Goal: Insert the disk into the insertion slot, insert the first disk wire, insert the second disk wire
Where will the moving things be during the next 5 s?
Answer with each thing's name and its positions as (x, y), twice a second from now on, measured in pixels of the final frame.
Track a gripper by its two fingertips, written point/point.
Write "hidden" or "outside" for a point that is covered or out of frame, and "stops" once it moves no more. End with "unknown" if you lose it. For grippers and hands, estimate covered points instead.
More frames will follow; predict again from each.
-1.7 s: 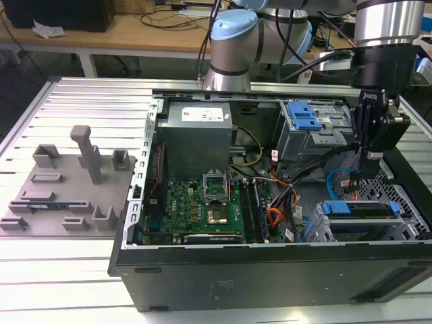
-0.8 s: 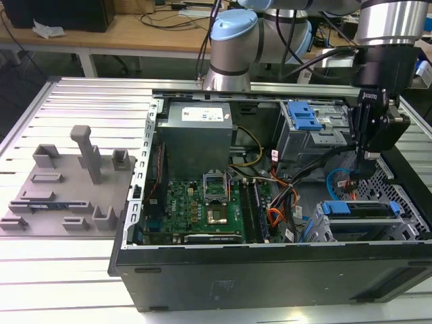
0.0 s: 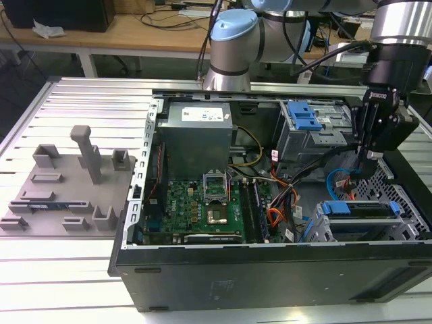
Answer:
red and orange disk power cable with black connector: (348, 184) (348, 184) (349, 184) (349, 184) (352, 185) (354, 185) (356, 185) (359, 184) stops
gripper: (364, 171)/(366, 173) (364, 171)/(367, 173) (363, 170)/(366, 172) (365, 170)/(367, 172) (368, 177)/(370, 179) (373, 177)/(375, 180) (373, 176)/(375, 178) (378, 180)/(380, 183) (380, 184)/(382, 187) (381, 186)/(383, 189) (379, 182)/(381, 185)

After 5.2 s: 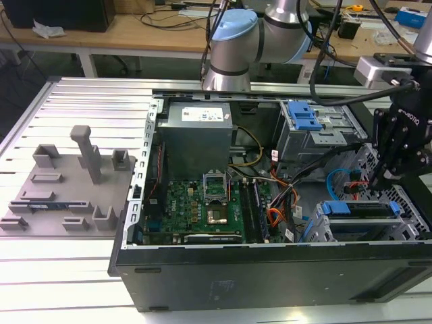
gripper: (379, 182)/(381, 186) (376, 184)/(378, 187) (379, 188)/(382, 192) (381, 191)/(384, 195) (382, 192)/(384, 196) stops

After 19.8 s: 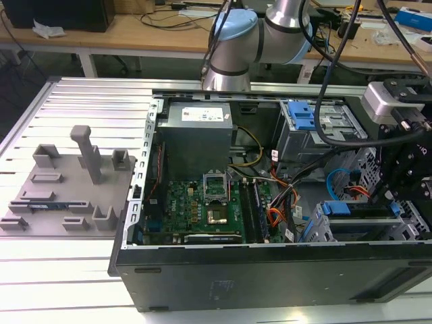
gripper: (380, 198)/(382, 202) (379, 198)/(381, 202) (379, 199)/(381, 203) (378, 199)/(380, 203) (378, 200)/(380, 204) (377, 202)/(379, 206) (377, 194)/(384, 206) (388, 178)/(398, 194) stops

